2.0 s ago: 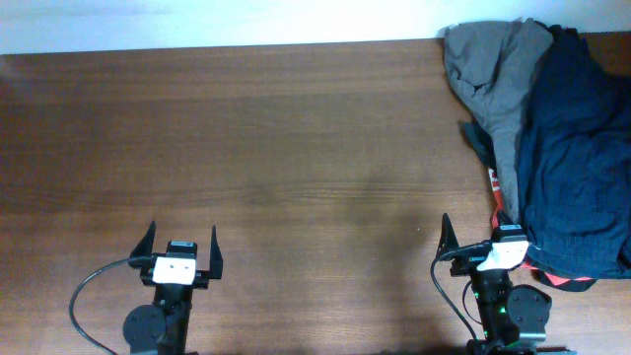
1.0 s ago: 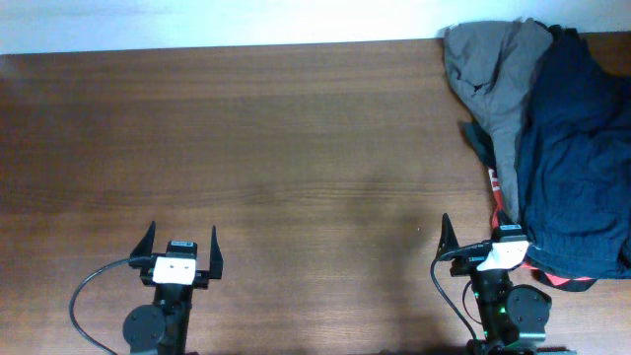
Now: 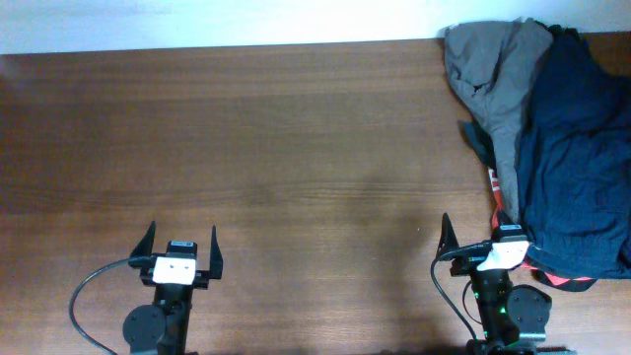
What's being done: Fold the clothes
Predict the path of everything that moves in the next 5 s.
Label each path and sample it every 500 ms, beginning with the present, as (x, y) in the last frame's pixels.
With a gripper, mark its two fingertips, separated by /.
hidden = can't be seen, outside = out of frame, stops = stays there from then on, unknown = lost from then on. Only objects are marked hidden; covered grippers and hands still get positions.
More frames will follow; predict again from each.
navy blue shorts: (580, 166) (580, 166) (580, 166) (580, 166) (580, 166) (580, 166) (580, 166) (580, 166) (580, 162) (524, 146) (367, 143)
robot's left gripper: (154, 223)/(210, 227) (160, 219)/(215, 226) (145, 191)/(205, 199) (163, 142)/(215, 153) (195, 112)/(235, 118) (200, 113)/(238, 119) (216, 110)/(254, 120) (220, 110)/(259, 121) (217, 107)/(258, 118) (214, 99)/(255, 111) (143, 107)/(188, 104)
robot's right gripper: (446, 214)/(498, 211) (450, 208)/(503, 205) (462, 154)/(518, 150) (453, 104)/(506, 102) (484, 75)/(538, 80) (536, 116)/(576, 137) (530, 129)/(558, 144) (530, 135)/(547, 144) (547, 131)/(548, 131) (518, 77)/(519, 77) (345, 93)/(346, 93)

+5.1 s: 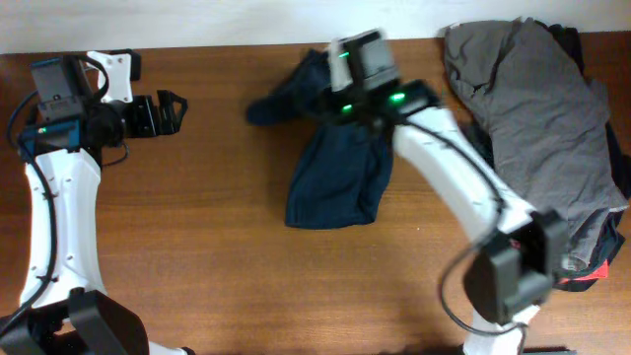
navy blue shorts: (330, 143) (322, 134) stops
robot's left gripper: (139, 109)/(184, 105) (147, 108)/(192, 107) (289, 127)/(325, 157) (323, 170)/(351, 192) (338, 183)/(361, 199) (328, 178)/(349, 197) (339, 184)/(357, 205) (336, 190)/(345, 203) (329, 181)/(343, 201) (332, 183)/(341, 196) (335, 186)/(335, 186)
robot's right gripper: (323, 100)/(323, 100) (323, 111)/(358, 105) (429, 117)/(470, 126) (422, 156)/(457, 166) (418, 160)/(452, 170) (419, 158)/(454, 168) (419, 154)/(453, 163) stops

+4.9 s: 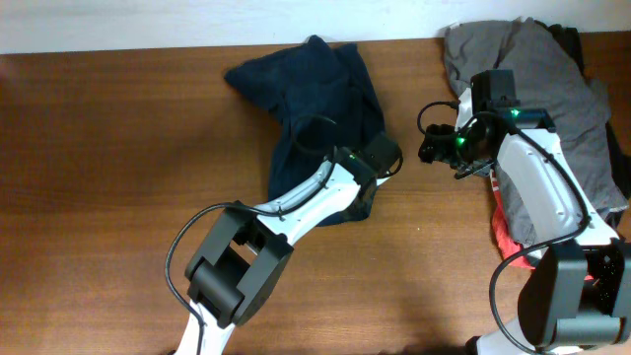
navy blue shorts: (318, 130) (324, 131) (326, 125) (326, 122) (324, 108) (321, 90) (356, 63) (345, 89) (289, 157) (297, 182) (311, 168)
robot's left gripper: (335, 189)/(335, 189) (321, 134)/(321, 134) (304, 91)/(304, 91) (304, 85)/(304, 85) (305, 72)/(305, 72) (284, 38)/(284, 38) outside outside (64, 93)/(64, 93) (146, 110)/(146, 110) (196, 81)/(196, 81)
robot's right gripper: (421, 152)/(455, 162) (414, 153)/(448, 163) (362, 174)/(394, 177) (363, 191)/(392, 194) (367, 196)/(378, 197) (394, 177)/(395, 177) (494, 29)/(495, 30) (532, 52)/(532, 52) (482, 109)/(483, 109) (432, 135)/(432, 135) (395, 85)/(395, 85)

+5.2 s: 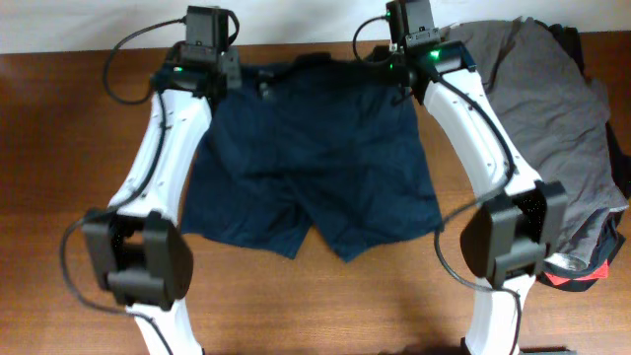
navy blue shorts: (314, 156) (316, 147) (317, 140) (317, 140) (317, 140) (317, 140) (317, 140) (317, 140) (319, 140) (347, 139) (369, 138)
robot's left gripper: (209, 61)/(209, 61) (198, 47)/(243, 42) (205, 104)/(251, 103) (206, 102)/(252, 101) (170, 108)/(214, 99) (174, 108)/(218, 99) (174, 108)/(218, 99) (174, 109)/(218, 100) (175, 110)/(219, 101) (175, 110)/(219, 102) (179, 103)/(223, 96)
robot's right gripper: (392, 62)/(392, 62) (376, 42)/(420, 47) (378, 84)/(421, 86) (338, 95)/(373, 90) (284, 121)/(319, 108) (368, 83)/(401, 81) (377, 94)/(400, 91) (389, 91)/(394, 91) (398, 95)/(398, 95) (459, 79)/(459, 79) (449, 87)/(482, 92)

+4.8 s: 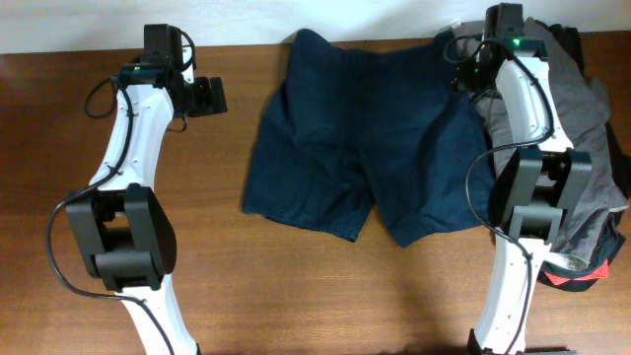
navy blue shorts: (369, 138) (369, 138) (369, 138) (369, 138) (320, 152) (295, 161) (295, 161) (295, 160) (318, 153) (339, 147) (331, 153)
robot's left gripper: (175, 110)/(219, 101) (215, 96)/(255, 99) (247, 127)/(269, 132) (261, 144)/(261, 144) (202, 162)/(202, 162) (166, 180)/(191, 171) (158, 119)/(192, 113) (168, 109)/(203, 105) (187, 79)/(228, 80) (220, 76)/(257, 85) (236, 96)/(236, 96)
robot's right gripper: (458, 84)/(491, 89) (424, 85)/(457, 88) (403, 88)/(435, 89) (403, 87)/(435, 88) (403, 88)/(435, 89) (397, 119)/(428, 121) (364, 163)/(387, 160) (364, 172)/(386, 169) (388, 112)/(423, 110) (380, 108)/(420, 104) (363, 101)/(402, 96)

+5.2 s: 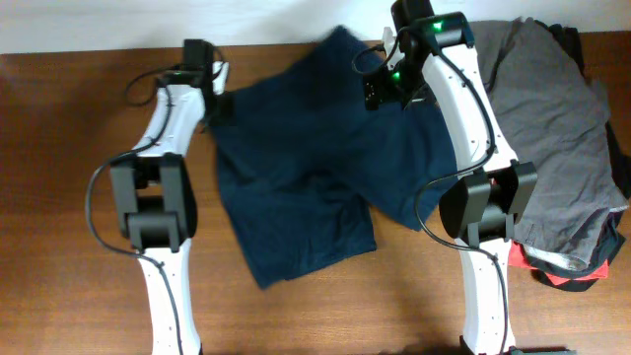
navy blue shorts: (328, 156) (297, 166) (283, 169) (281, 168) (304, 153) (325, 144) stops
robot's left gripper: (212, 118)/(212, 118) (153, 177)/(179, 172) (151, 162)/(186, 155) (135, 132)/(179, 123) (156, 127)/(201, 122) (181, 118)/(225, 117) (180, 109)/(226, 110) (150, 96)/(204, 104) (145, 100)/(198, 110) (191, 143)/(226, 157) (200, 163)/(216, 170)
robot's right gripper: (367, 104)/(406, 100) (371, 131)/(407, 130) (371, 169)/(405, 170) (373, 146)/(406, 147) (391, 91)/(423, 95) (412, 87)/(450, 95) (422, 57)/(469, 66) (404, 41)/(458, 48) (430, 146)/(487, 157) (399, 192)/(446, 204) (390, 216)/(435, 230)

